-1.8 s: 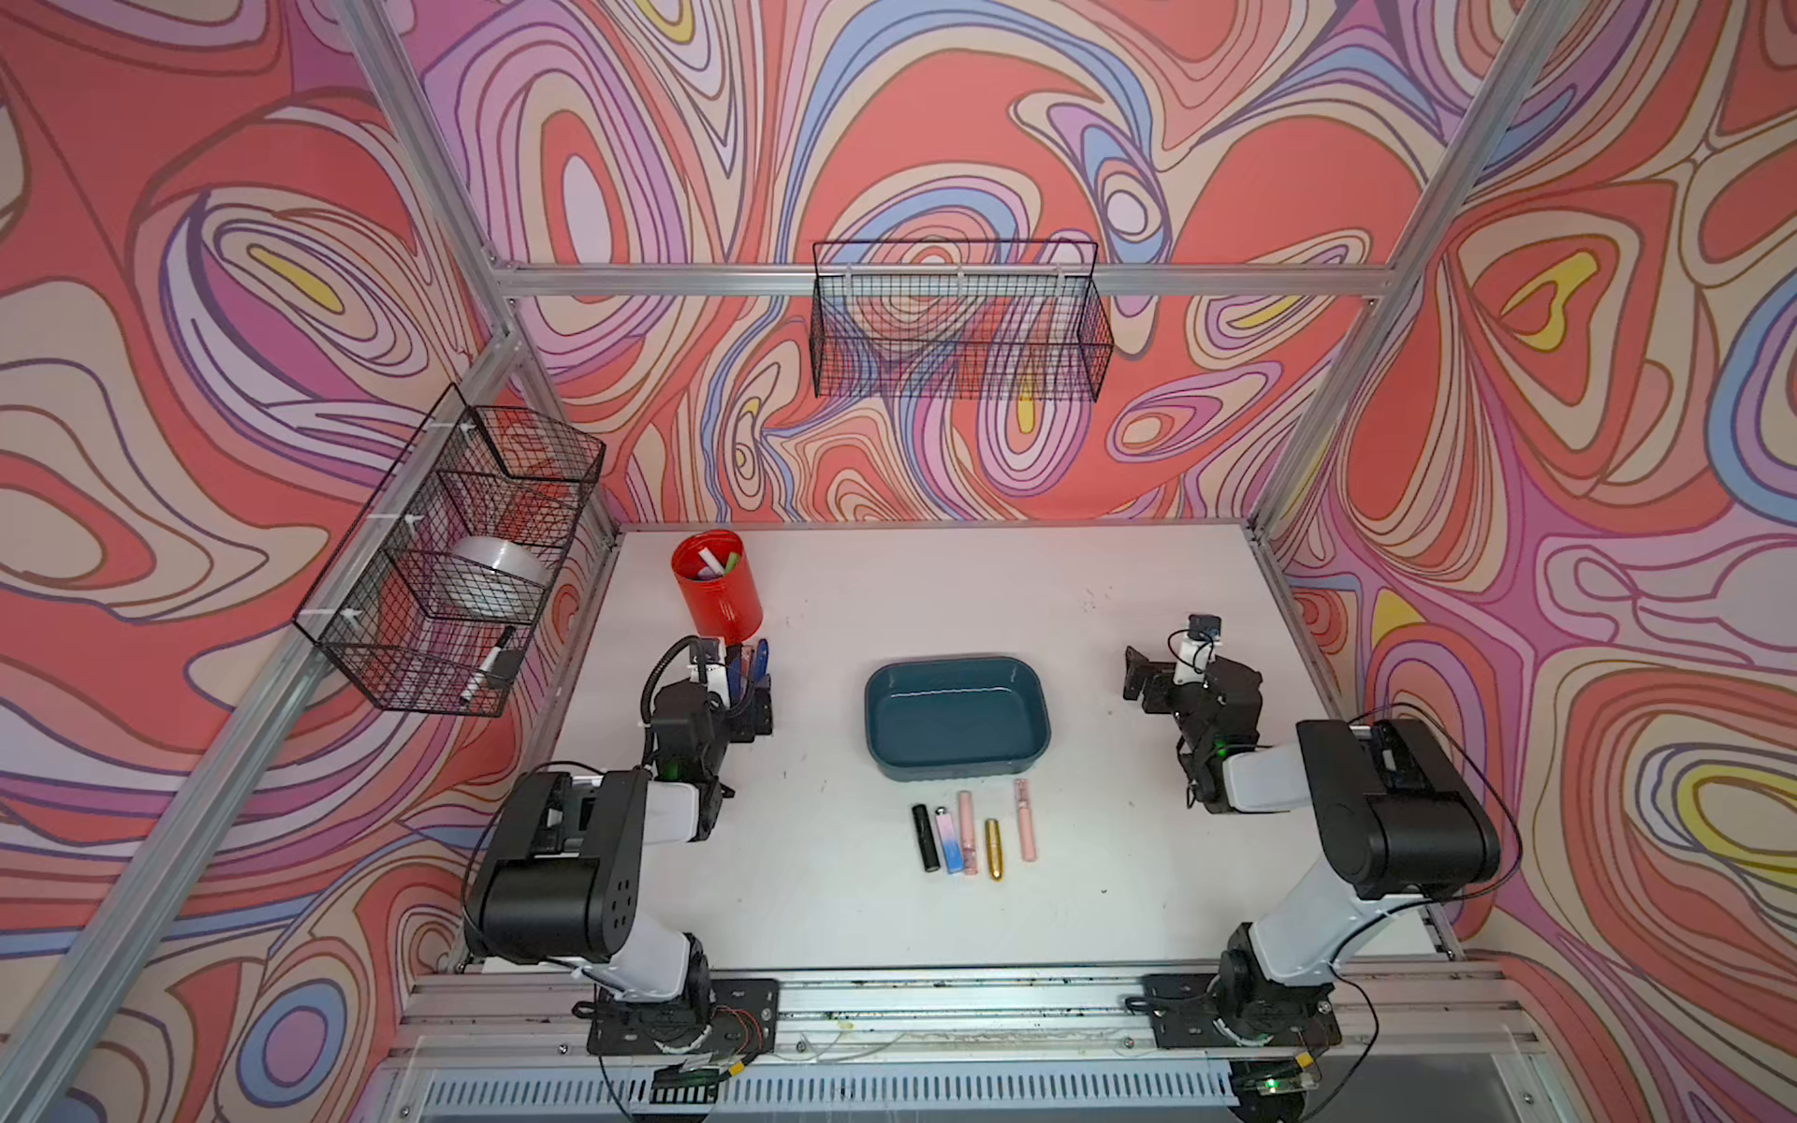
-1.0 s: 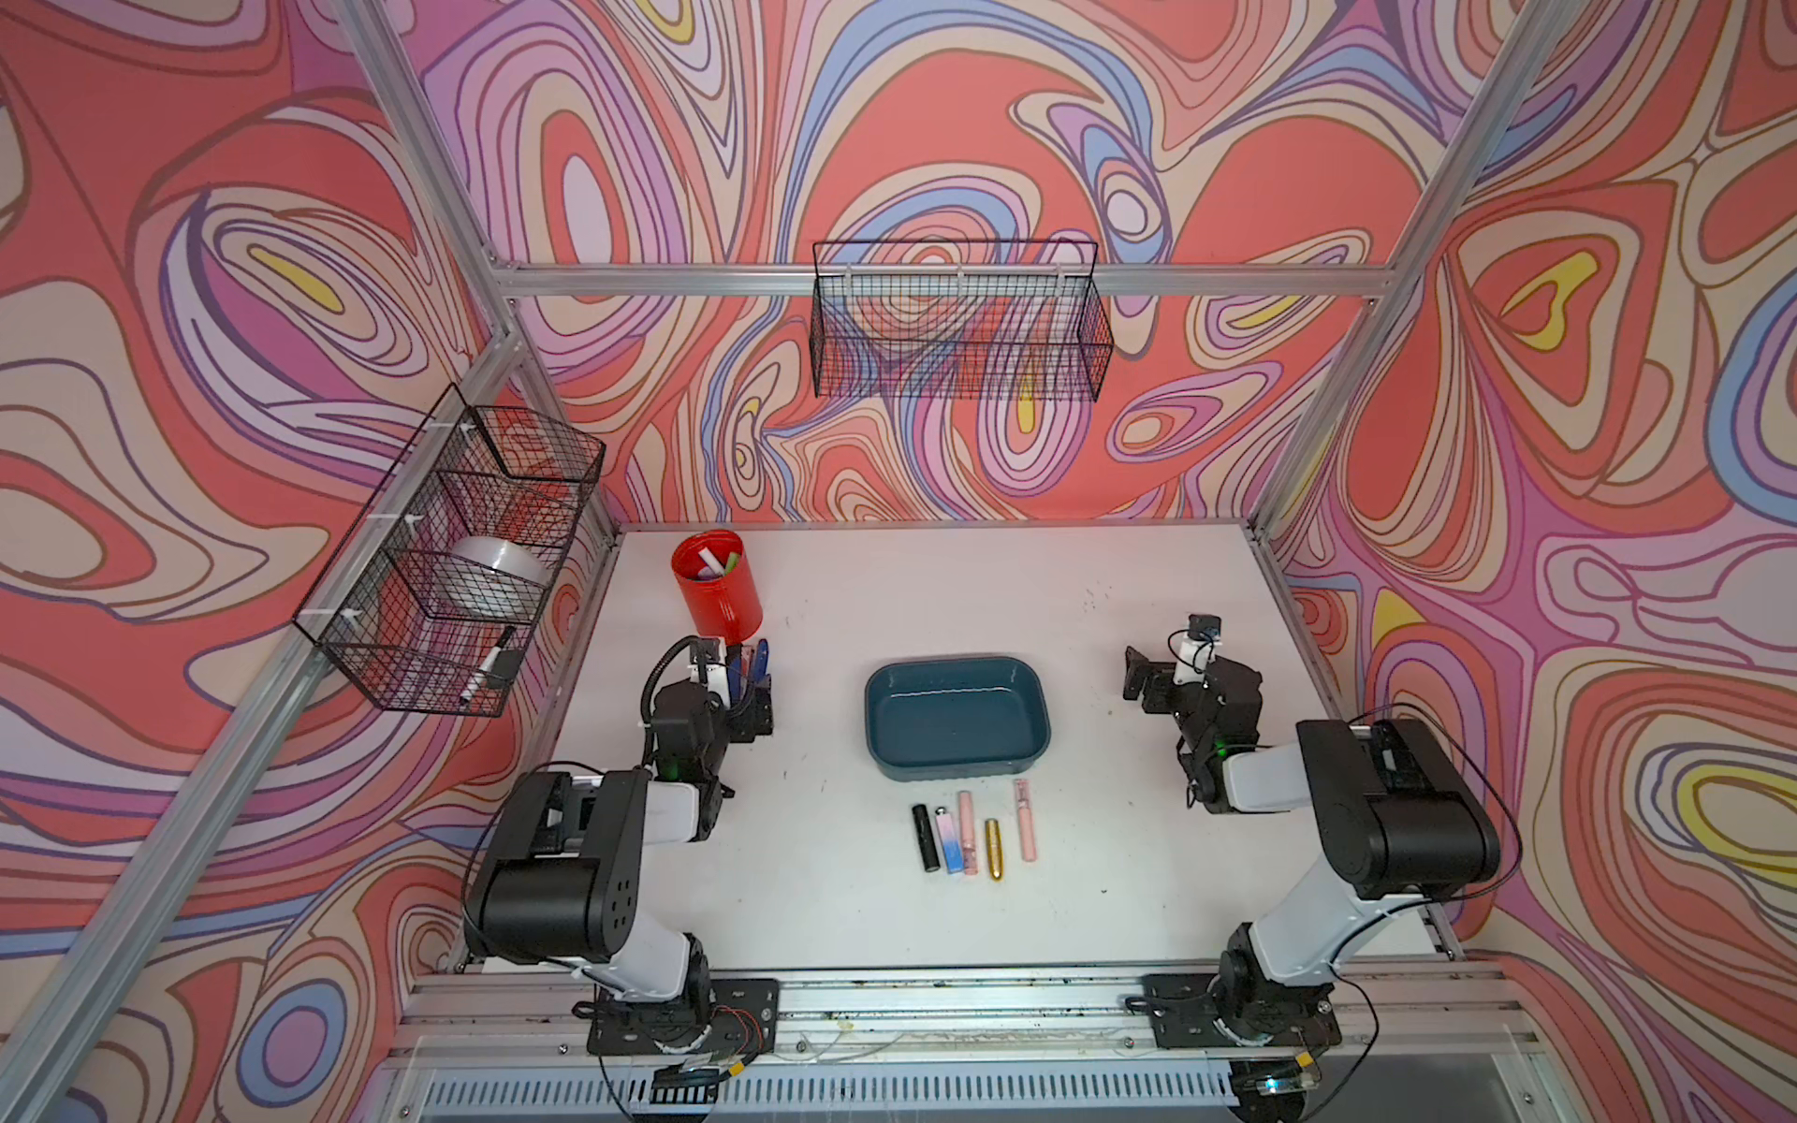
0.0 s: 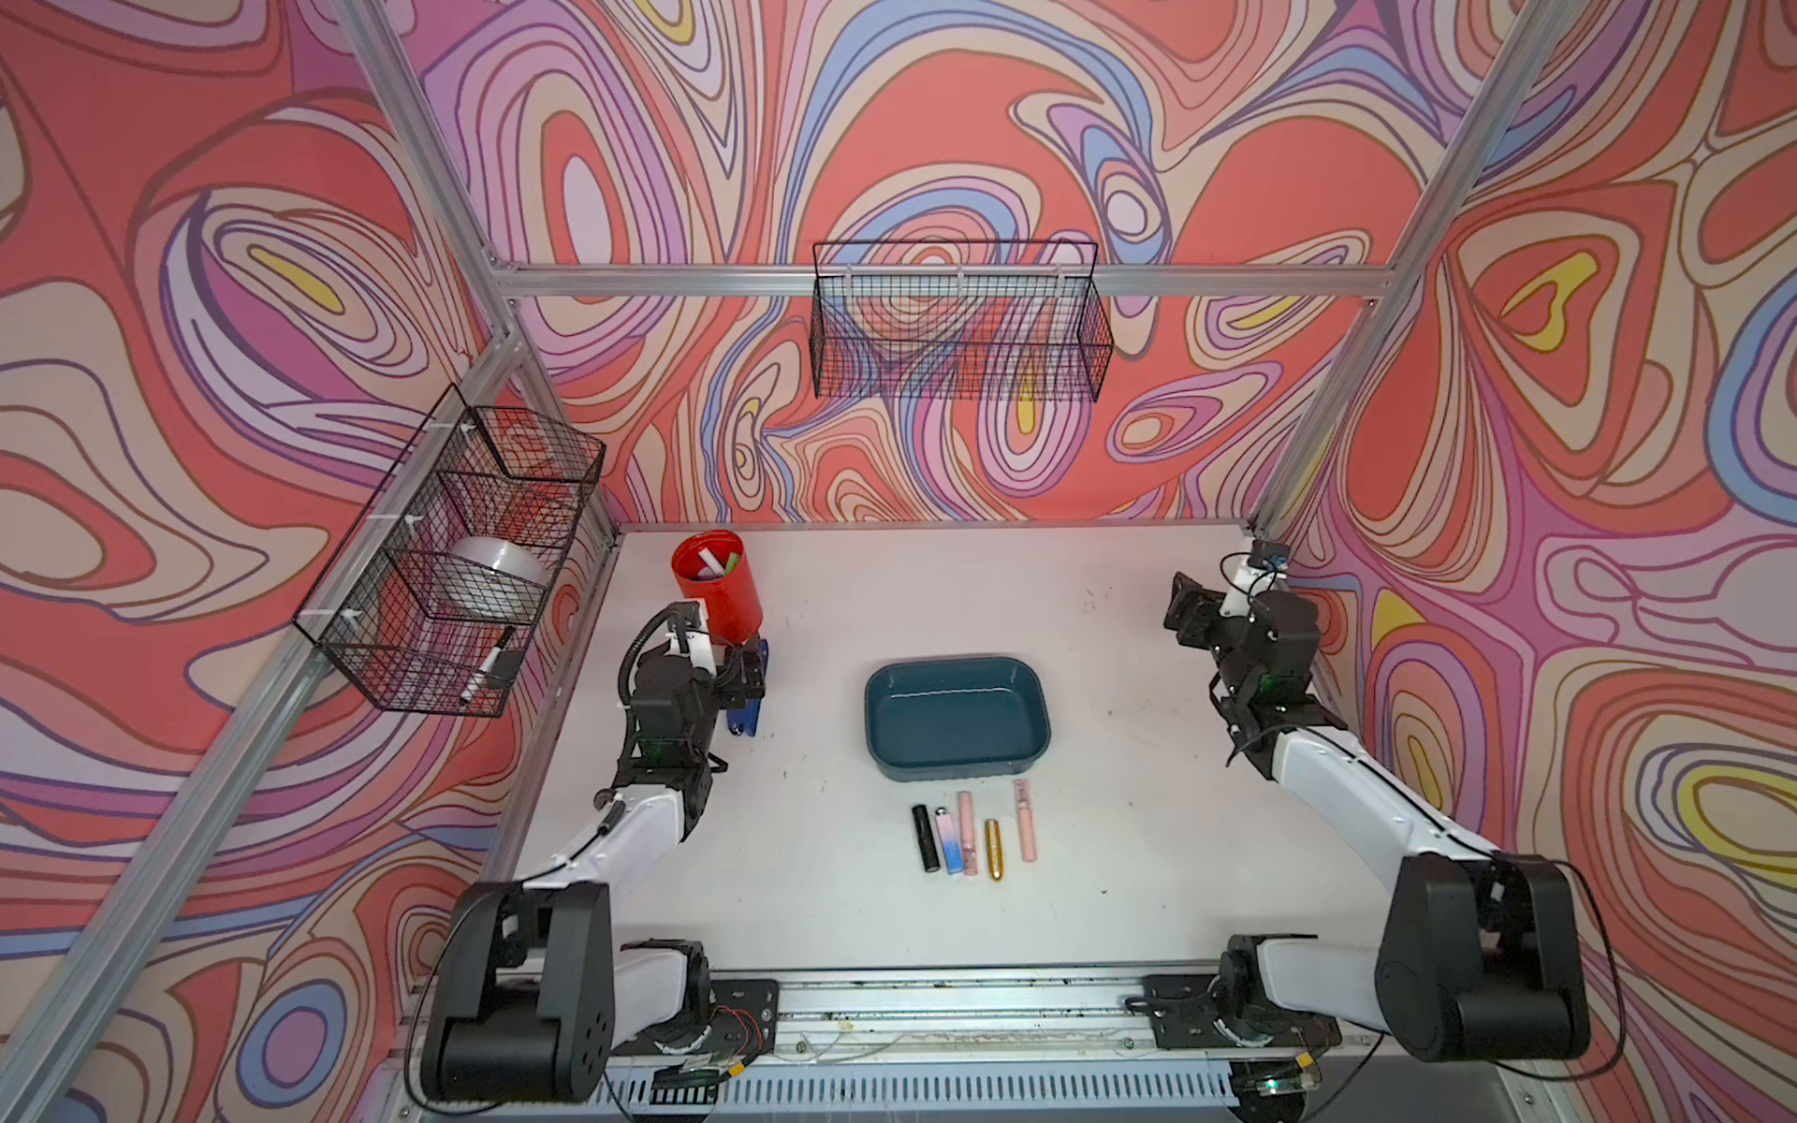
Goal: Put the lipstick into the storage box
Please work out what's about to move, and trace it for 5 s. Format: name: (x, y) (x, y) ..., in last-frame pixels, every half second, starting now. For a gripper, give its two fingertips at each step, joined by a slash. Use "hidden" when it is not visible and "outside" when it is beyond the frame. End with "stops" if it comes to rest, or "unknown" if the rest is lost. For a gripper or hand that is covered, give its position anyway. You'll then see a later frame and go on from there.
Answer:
pink lip gloss with silver band: (1025, 820) (1025, 820) (1025, 820) (1025, 820) (1025, 820) (1025, 820) (1025, 820) (1028, 820) (1028, 820) (1034, 804) (1013, 759)
left gripper: (764, 646)/(758, 691) (799, 608)/(789, 665) (807, 614)/(797, 664) (808, 631)/(799, 669) (810, 639)/(802, 672) (813, 647)/(805, 681) (826, 664)/(818, 701) (856, 679)/(845, 716) stops
right gripper: (1168, 623)/(1176, 576) (1063, 722)/(1067, 676) (1032, 774)/(1045, 745) (1019, 815)/(1045, 807) (1014, 832)/(1045, 832) (1015, 833)/(1045, 833) (1015, 832)/(1044, 832) (1016, 837)/(1039, 837) (1019, 837)/(1039, 837) (1025, 817)/(1045, 817) (1002, 770)/(1022, 768)

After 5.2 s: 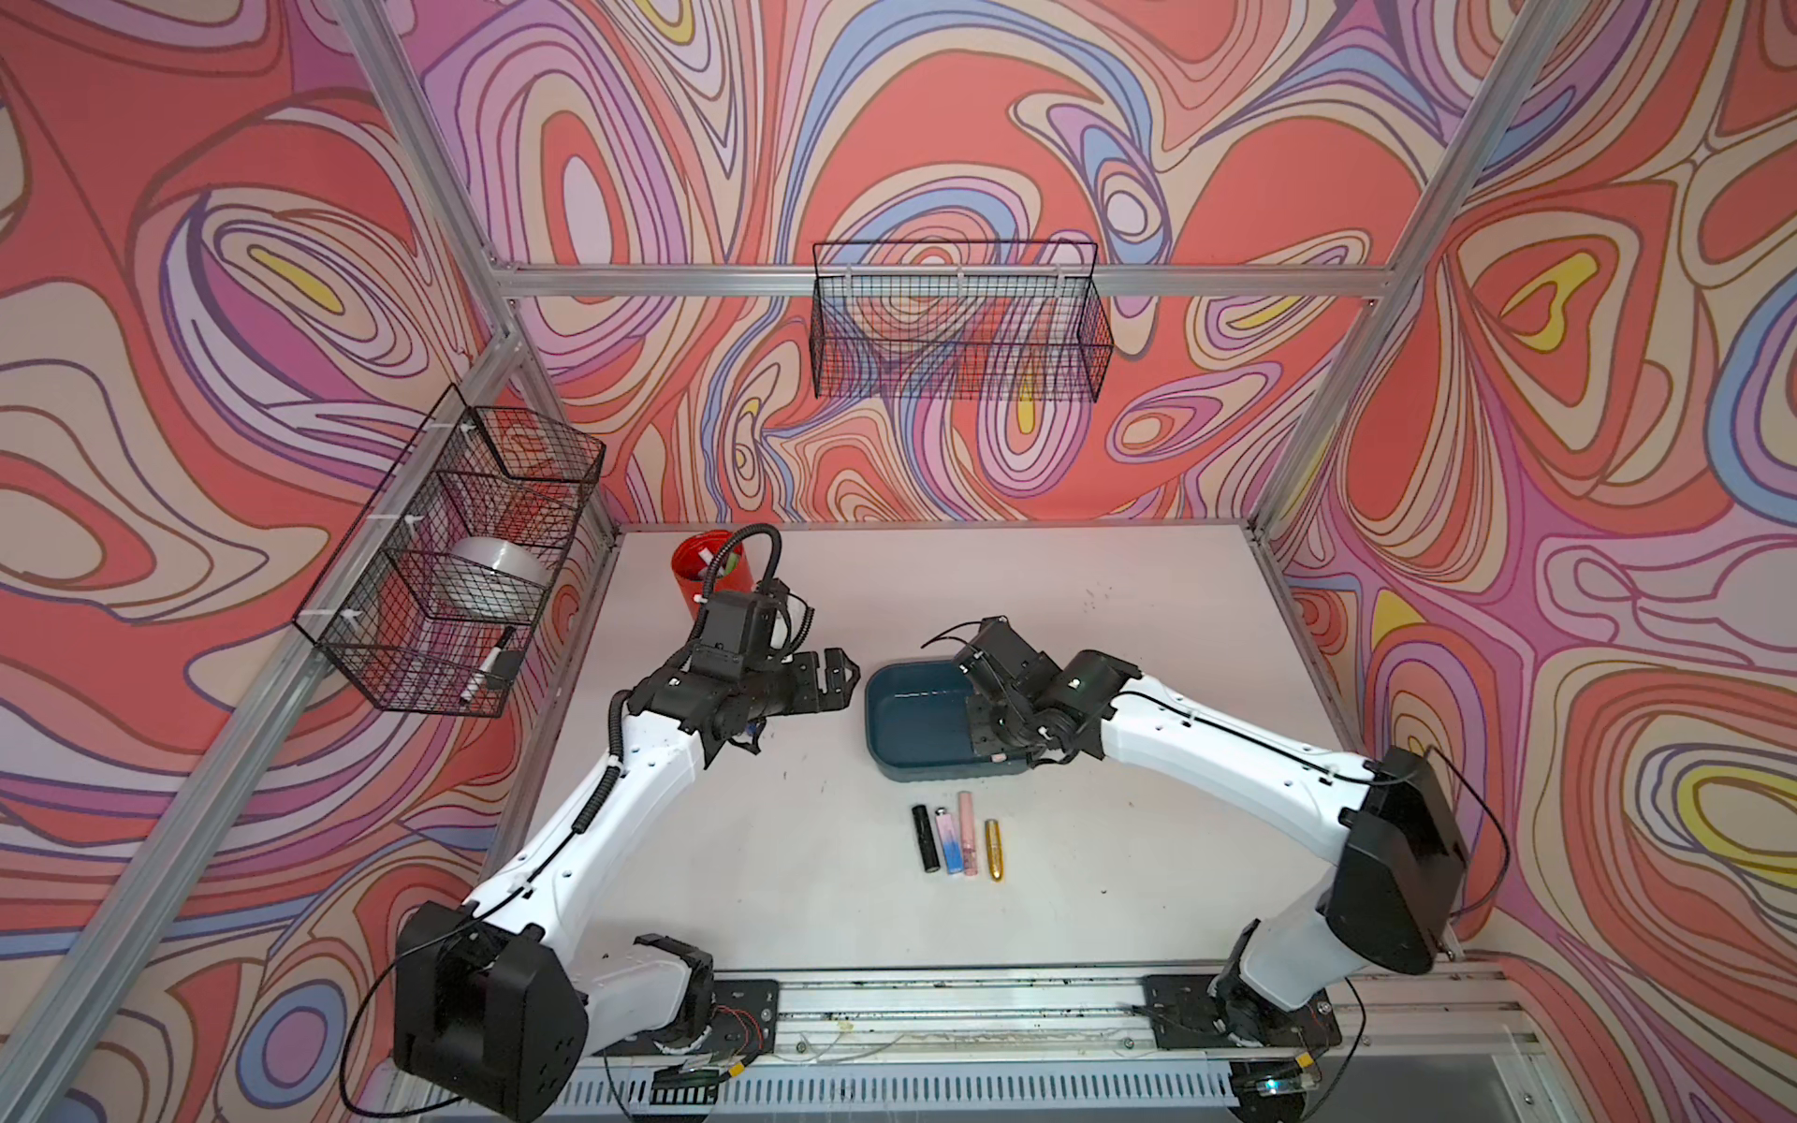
right gripper: (985, 744)/(1005, 741) (1000, 716)/(1019, 713) (994, 722)/(1014, 719) (988, 716)/(1016, 713) (1015, 695)/(1035, 689) (1010, 776)/(1034, 774) (1000, 814)/(1025, 814) (985, 817)/(1014, 817) (980, 851)/(1011, 851) stops

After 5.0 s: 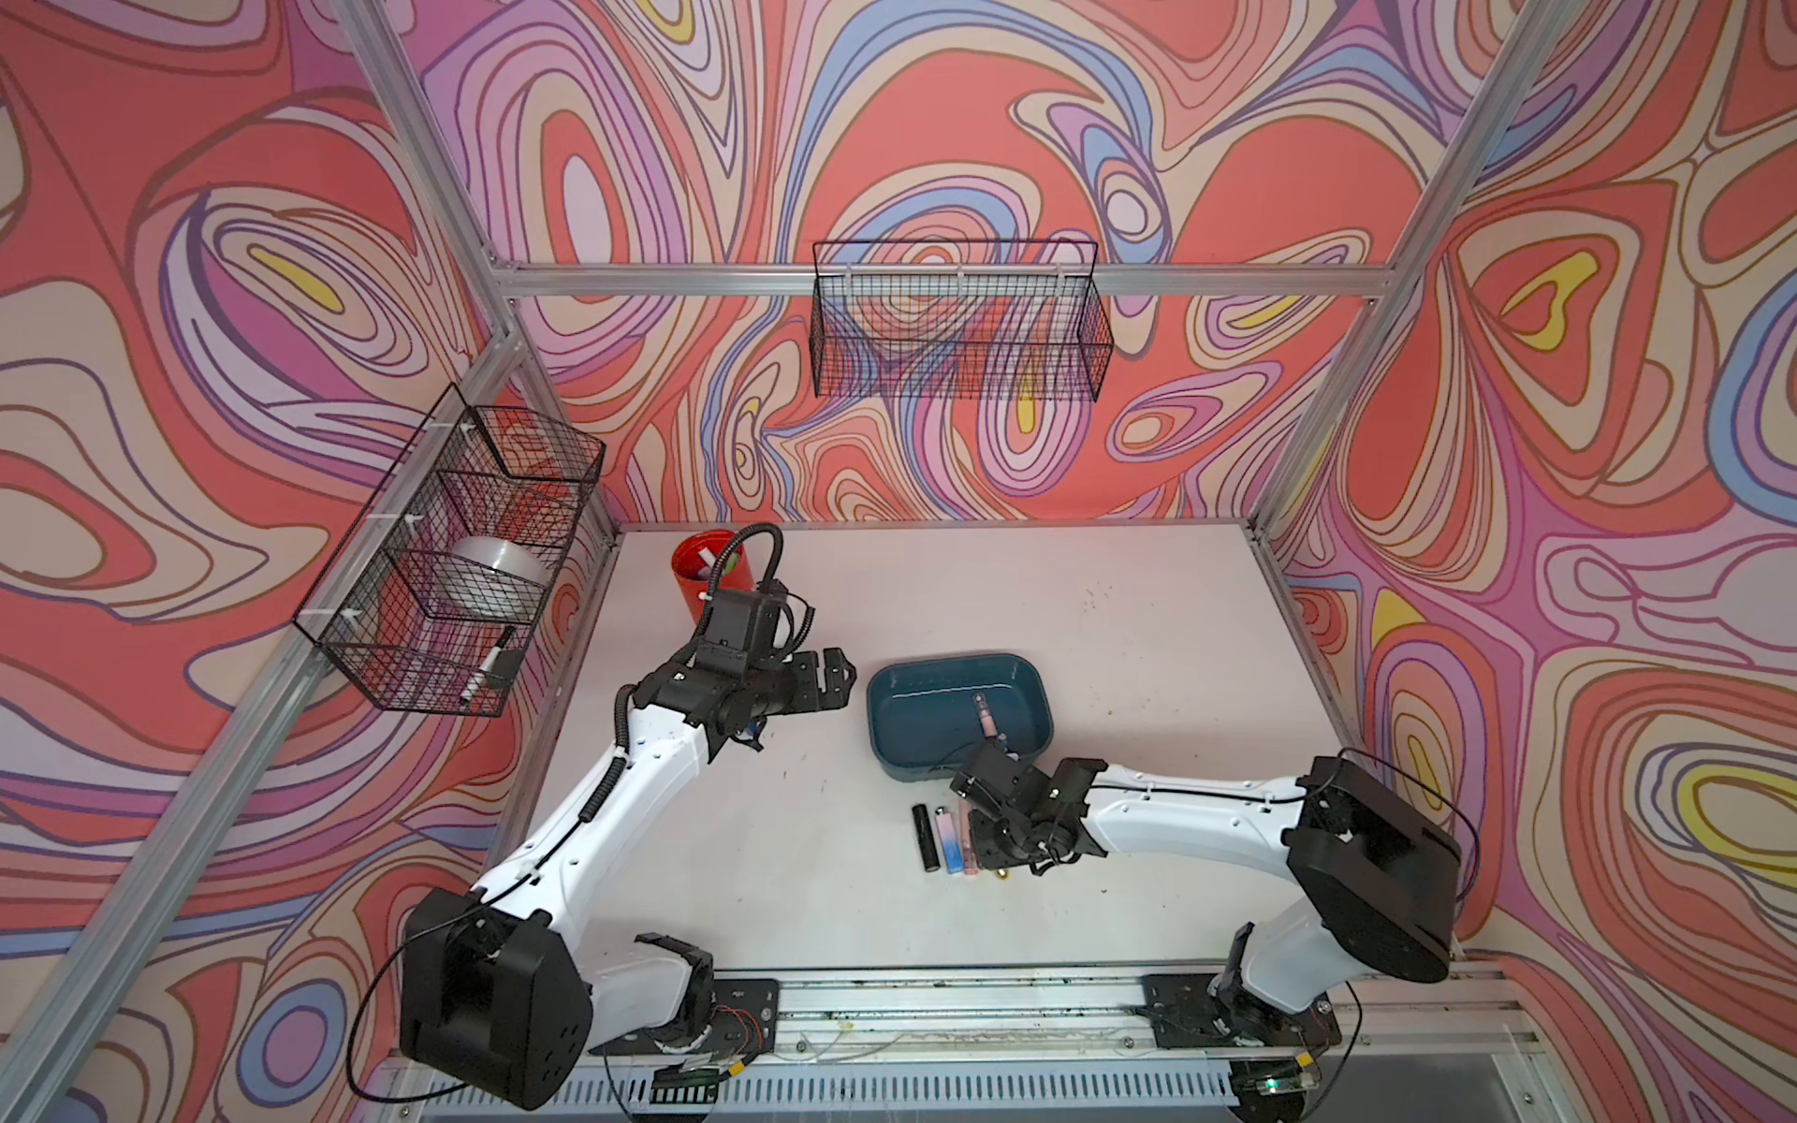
gold lipstick: (1000, 848) (1000, 844) (991, 820) hidden (1011, 702) stops
left gripper: (854, 668)/(845, 705) (854, 664)/(845, 701) (853, 662)/(844, 699) (847, 660)/(841, 699) (845, 658)/(840, 697) (845, 654)/(840, 693) (847, 648)/(841, 687) (848, 649)/(842, 689) (848, 656)/(842, 695) (850, 704)/(841, 741) (876, 741)/(864, 777)
right gripper: (988, 856)/(1008, 856) (988, 852)/(1008, 852) (981, 813)/(1000, 813) (984, 738)/(1004, 736) (994, 707)/(1014, 703) (1000, 713)/(1019, 707) (998, 702)/(1023, 697) (989, 733)/(1017, 729) (973, 812)/(1002, 812) (963, 834)/(991, 834) (961, 839)/(988, 839)

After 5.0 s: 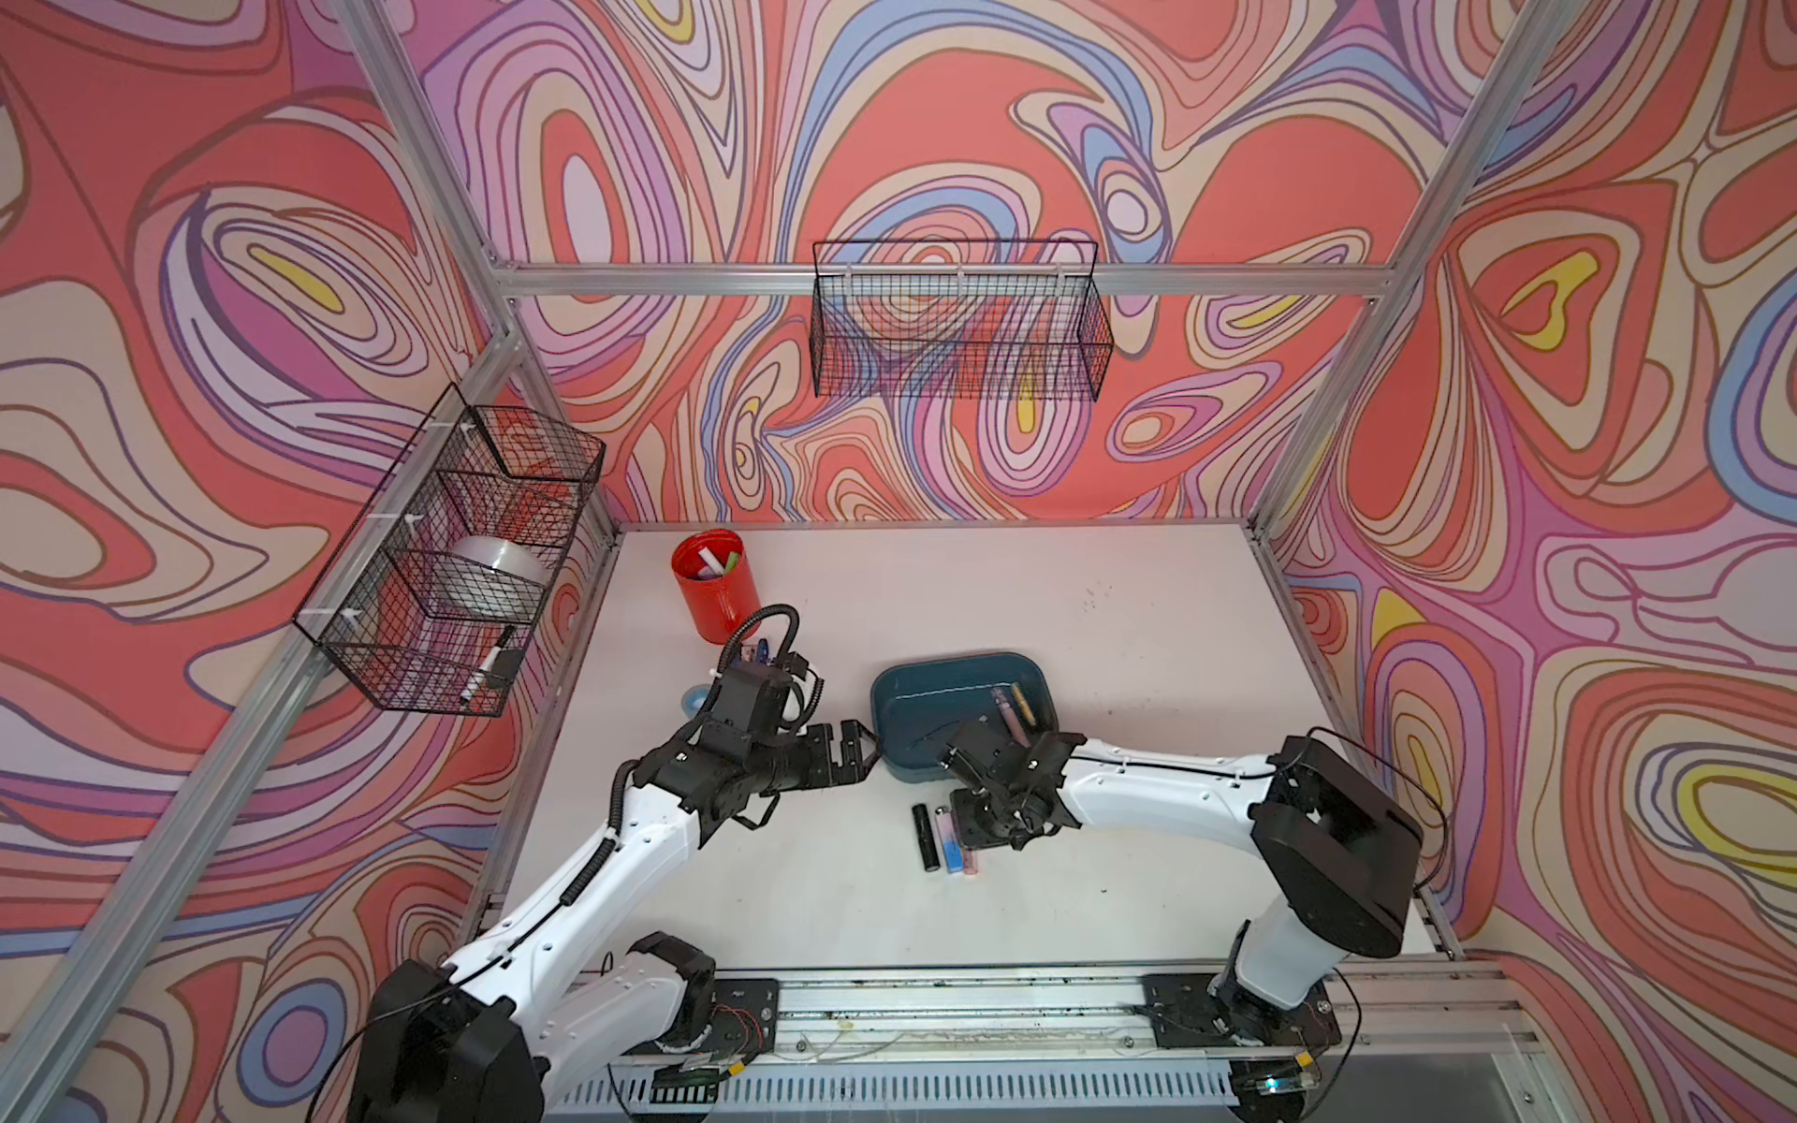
pink lipstick tube: (966, 831) (977, 831) (973, 813) (958, 755) (968, 711) stops
right gripper: (960, 839)/(988, 839) (966, 839)/(985, 839) (964, 824)/(983, 824) (949, 768)/(969, 767) (959, 722)/(978, 719) (974, 715)/(994, 712) (971, 719)/(997, 716) (969, 695)/(997, 692) (974, 705)/(1000, 702) (946, 813)/(971, 810) (939, 849)/(966, 846)

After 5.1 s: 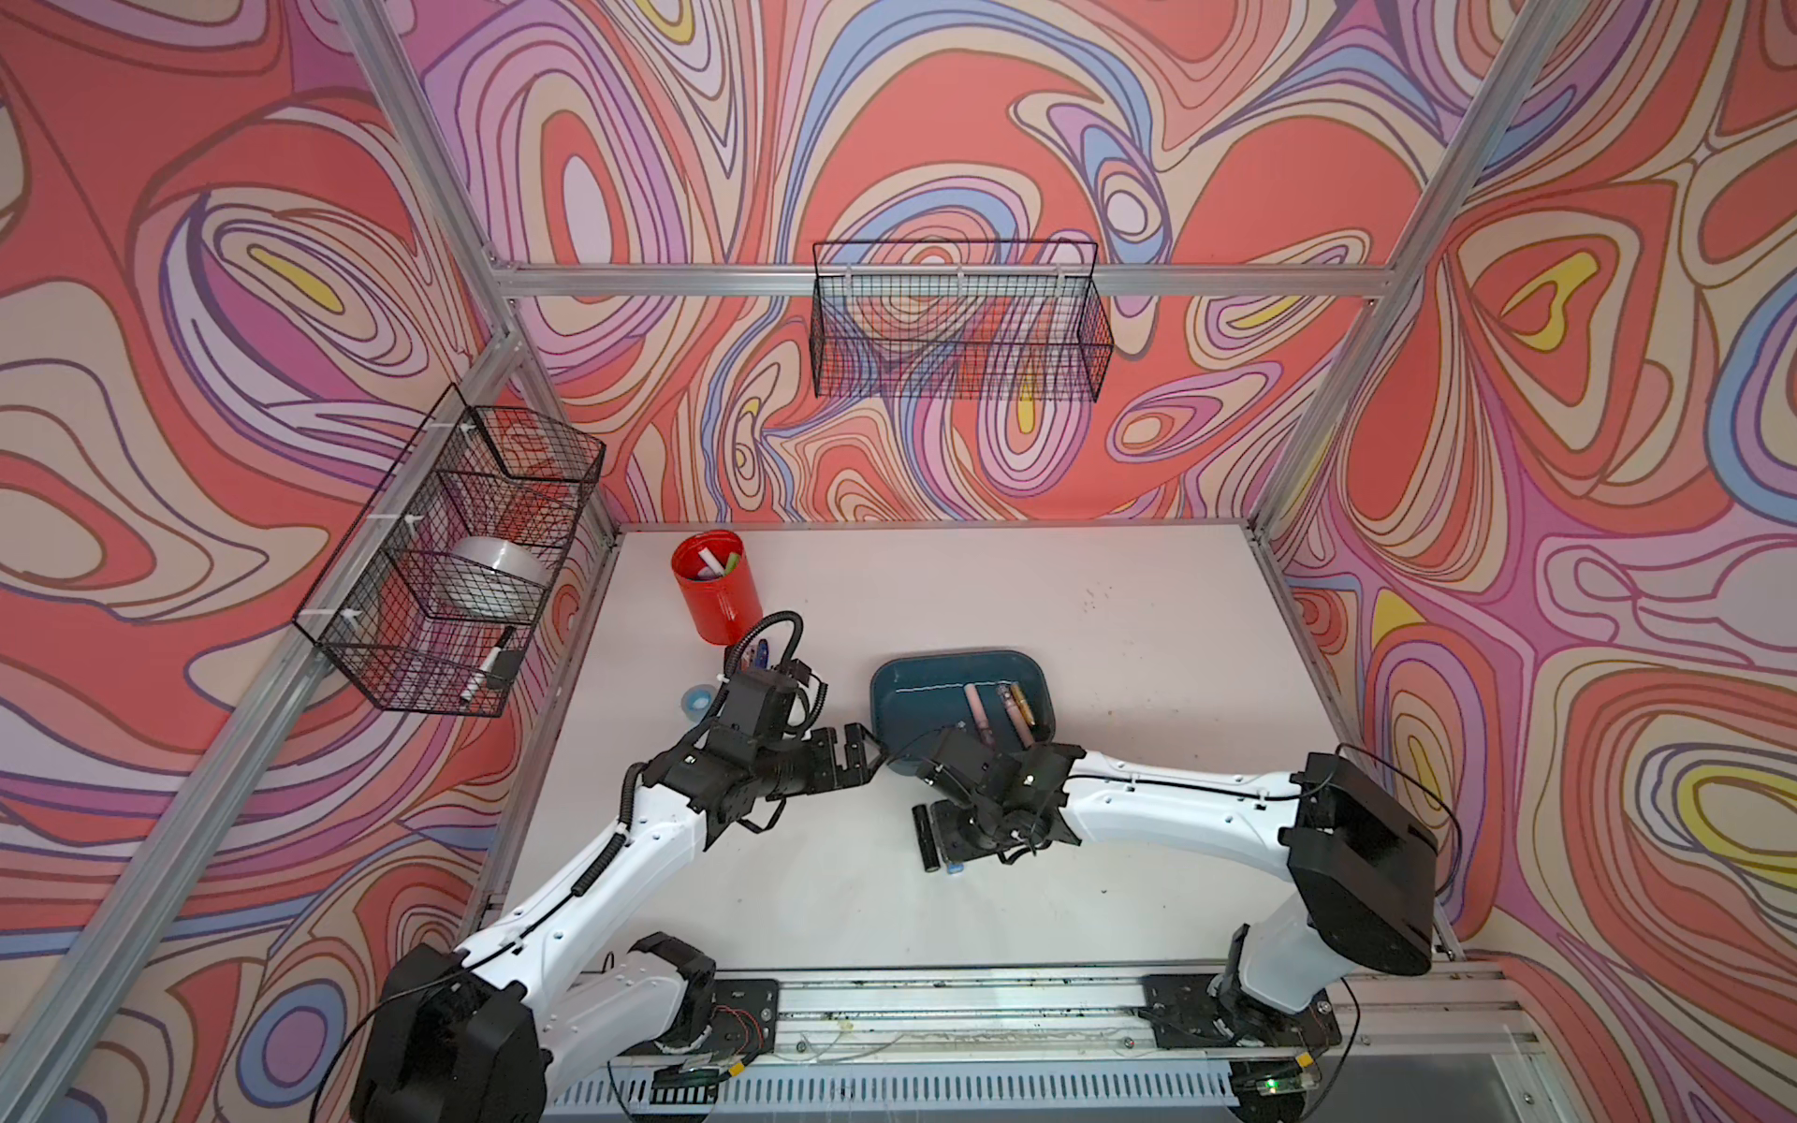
blue and pink lipstick: (949, 837) (949, 837) hidden hidden hidden hidden hidden (955, 718) stops
left gripper: (882, 744)/(868, 778) (882, 744)/(868, 778) (881, 743)/(867, 778) (878, 741)/(865, 777) (874, 736)/(862, 772) (865, 723)/(848, 759) (870, 707)/(854, 740) (867, 701)/(852, 733) stops
right gripper: (938, 853)/(966, 851) (938, 859)/(962, 856) (939, 858)/(959, 855) (932, 844)/(952, 841) (924, 792)/(944, 790) (941, 729)/(960, 726) (943, 719)/(963, 716) (942, 722)/(965, 719) (944, 713)/(971, 710) (937, 746)/(963, 744) (912, 833)/(941, 833)

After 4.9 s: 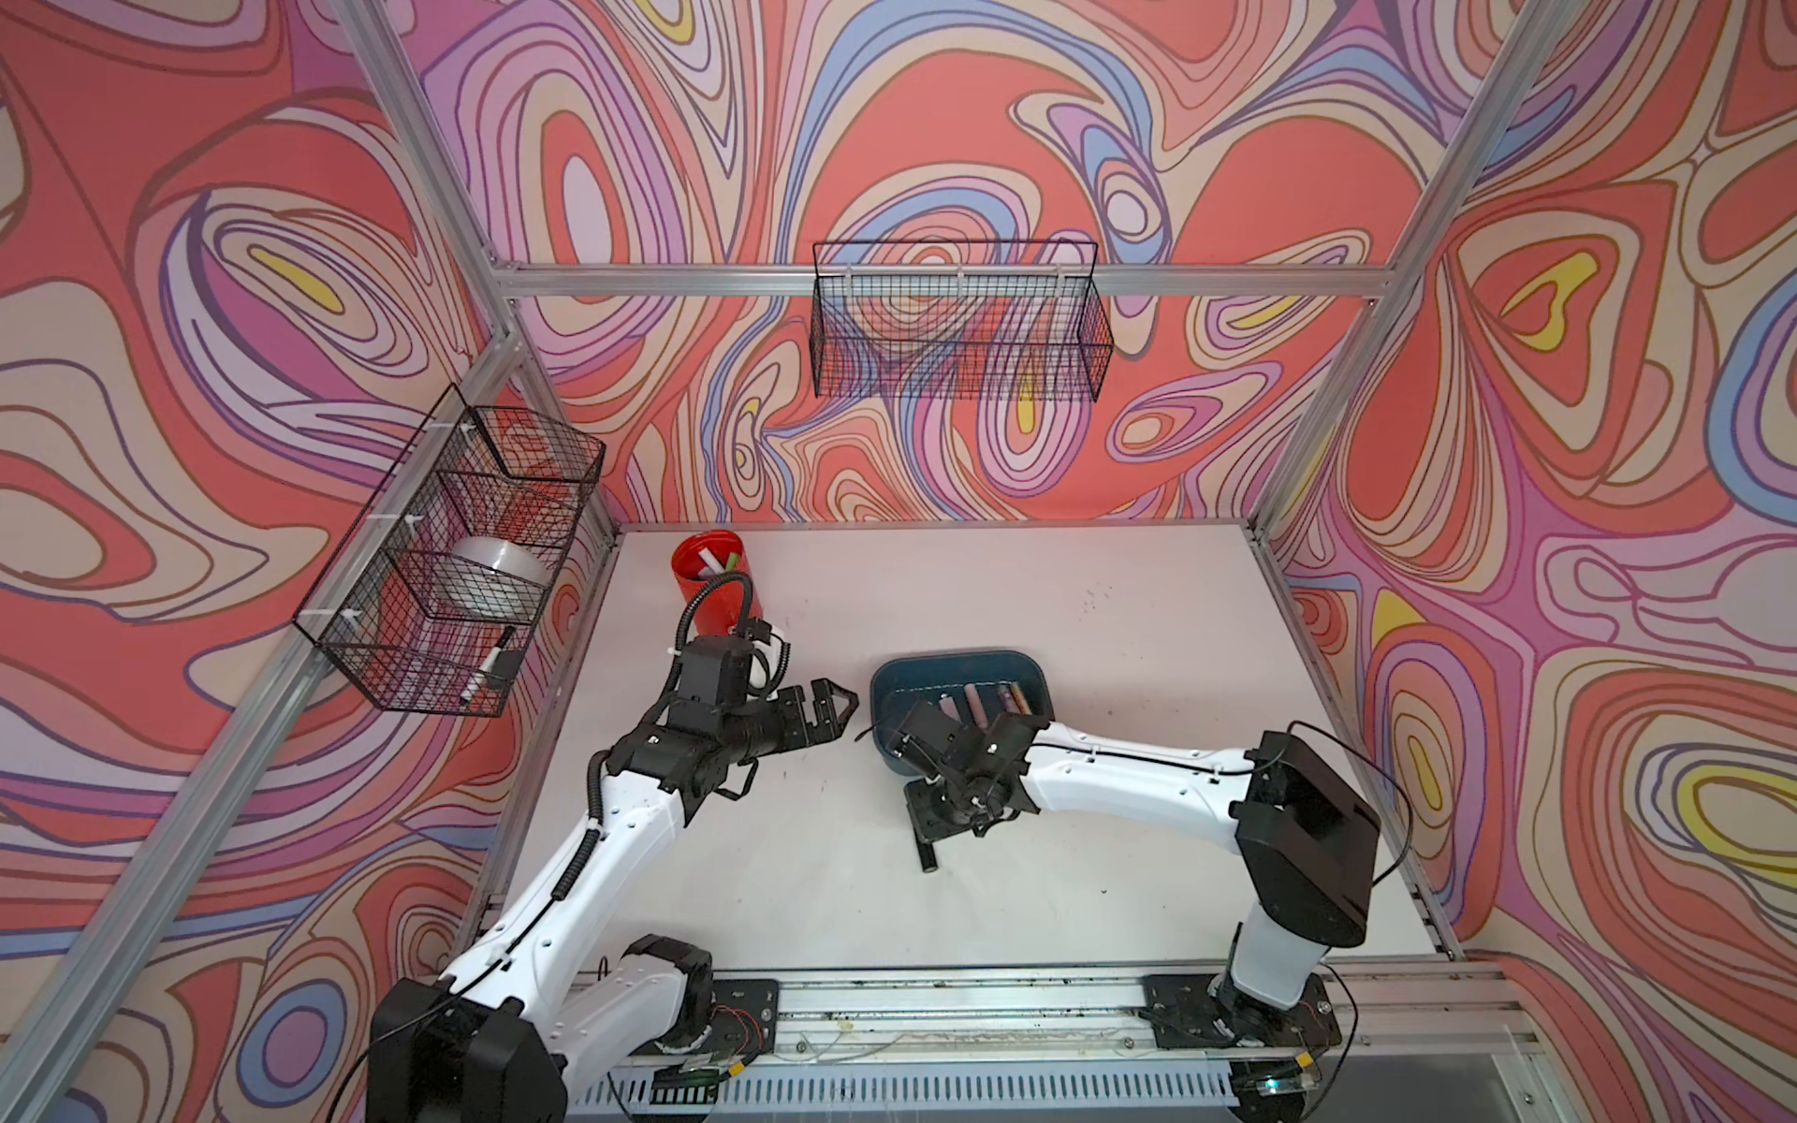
black lipstick: (924, 837) (924, 837) (924, 837) (927, 834) hidden hidden (932, 724) stops
left gripper: (856, 696)/(840, 736) (854, 699)/(837, 738) (848, 702)/(834, 741) (845, 702)/(831, 741) (840, 699)/(826, 741) (834, 696)/(823, 738) (836, 696)/(825, 734) (834, 683)/(823, 717) (831, 674)/(820, 708) (802, 634)/(799, 681) (784, 668)/(784, 714)
right gripper: (913, 828)/(941, 828) (910, 853)/(941, 851) (913, 856)/(935, 853) (918, 853)/(938, 851) (901, 800)/(921, 797) (921, 736)/(941, 733) (923, 731)/(943, 728) (919, 733)/(946, 730) (905, 717)/(946, 709) (957, 682)/(991, 676) (1049, 729)/(1049, 684)

